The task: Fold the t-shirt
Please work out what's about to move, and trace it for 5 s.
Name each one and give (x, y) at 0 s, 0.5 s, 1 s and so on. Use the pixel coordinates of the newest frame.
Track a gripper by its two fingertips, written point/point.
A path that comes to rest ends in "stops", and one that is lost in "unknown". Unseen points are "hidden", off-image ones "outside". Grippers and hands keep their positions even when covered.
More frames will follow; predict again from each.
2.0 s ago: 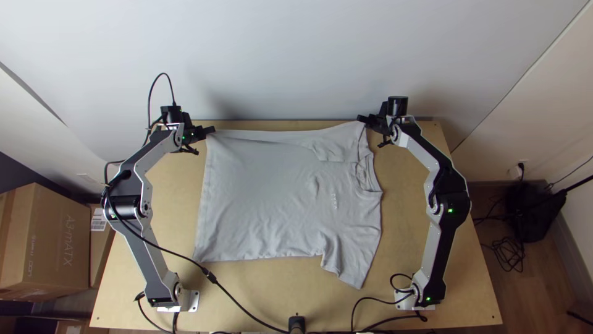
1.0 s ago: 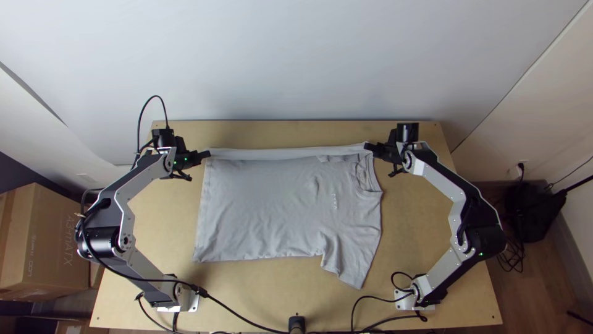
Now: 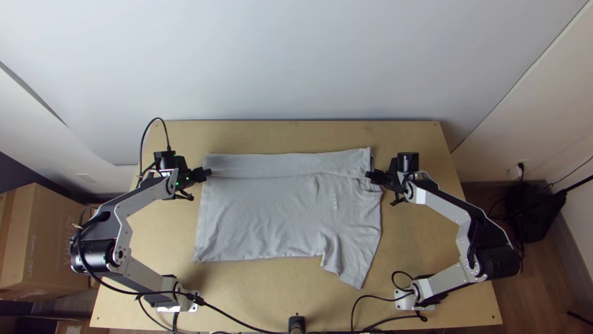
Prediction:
light gray t-shirt: (292, 207) (292, 207) (292, 207) (292, 207) (292, 207) (292, 207) (292, 207) (292, 206) (293, 205) (290, 195) (287, 186)
robot's left gripper: (193, 176)/(213, 170) (172, 174)/(192, 166) (167, 171)/(188, 163) (167, 172)/(189, 164) (168, 175)/(190, 167) (180, 220)/(204, 224) (187, 251)/(208, 263) (189, 251)/(209, 263) (181, 244)/(202, 255) (185, 214)/(207, 223) (194, 190)/(197, 190)
robot's right gripper: (365, 172)/(385, 178) (381, 175)/(403, 183) (371, 233)/(394, 245) (359, 261)/(384, 266) (350, 264)/(375, 266) (350, 263)/(374, 263) (349, 261)/(373, 261) (352, 255)/(376, 258) (366, 241)/(390, 246) (362, 215)/(385, 217) (363, 184)/(386, 187)

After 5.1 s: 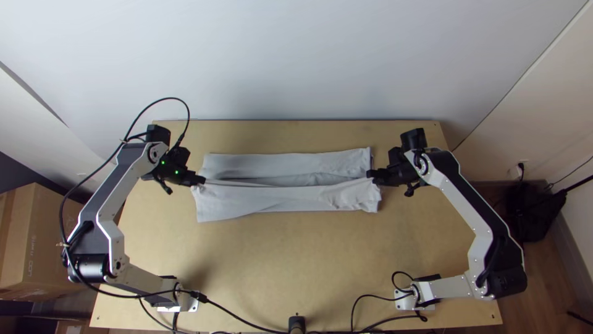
light gray t-shirt: (286, 184) (288, 179) (288, 178) (288, 178) (288, 177) (288, 177) (291, 177) (285, 178) (245, 181) (206, 185) (233, 182)
robot's left gripper: (195, 183)/(199, 184) (192, 161)/(213, 165) (198, 155)/(218, 158) (195, 149)/(214, 146) (185, 165)/(198, 157) (193, 180)/(205, 172) (223, 175)/(236, 172) (220, 179)/(236, 176) (149, 191)/(170, 187) (134, 166)/(161, 174) (179, 139)/(203, 157)
robot's right gripper: (362, 180)/(385, 182) (358, 164)/(379, 166) (351, 152)/(371, 155) (364, 137)/(384, 144) (385, 116)/(398, 133) (386, 115)/(397, 133) (383, 116)/(395, 134) (383, 122)/(395, 140) (385, 128)/(397, 145) (388, 137)/(401, 153) (399, 142)/(412, 159)

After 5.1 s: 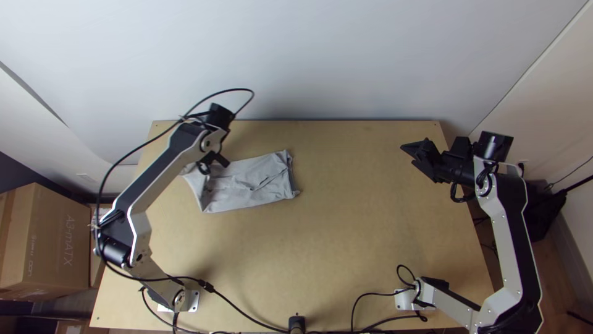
light gray t-shirt: (238, 182) (254, 180) (257, 179) (257, 179) (257, 179) (254, 180) (267, 178) (316, 166) (389, 150) (415, 152) (415, 152)
robot's left gripper: (190, 136)/(213, 155) (239, 140)/(255, 161) (287, 156)/(302, 176) (286, 143)/(310, 156) (216, 127)/(245, 130) (154, 147)/(182, 143) (129, 156)/(157, 150) stops
robot's right gripper: (400, 144)/(412, 160) (404, 150)/(416, 166) (392, 170)/(404, 185) (348, 173)/(362, 183) (307, 160)/(323, 168) (280, 166)/(297, 172) (269, 172)/(287, 176) (335, 154)/(351, 162) (417, 144)/(430, 159) (454, 142)/(474, 155) (425, 152)/(445, 168)

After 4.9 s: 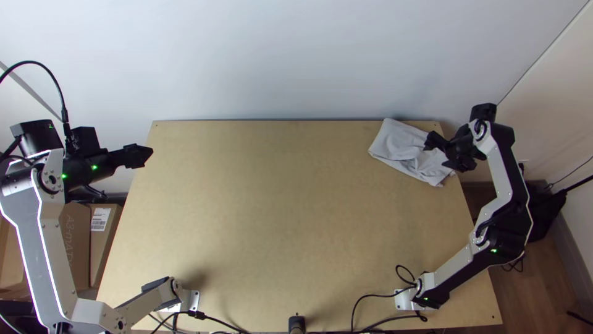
robot's left gripper: (129, 156)/(156, 151) (127, 161)/(154, 156) (127, 161)/(154, 156) (126, 161)/(153, 156) (126, 160)/(153, 156) (119, 161)/(147, 156) (110, 150)/(139, 144) (65, 146)/(105, 139) (93, 189)/(130, 181) (150, 201)/(179, 199) (152, 204)/(180, 201)
robot's right gripper: (424, 148)/(444, 164) (426, 167)/(445, 184) (425, 172)/(444, 189) (438, 173)/(459, 189) (440, 168)/(463, 183) (417, 166)/(439, 177) (443, 130)/(471, 141) (504, 100)/(549, 108) (463, 160)/(509, 161) (394, 203)/(424, 199) (406, 201)/(436, 201)

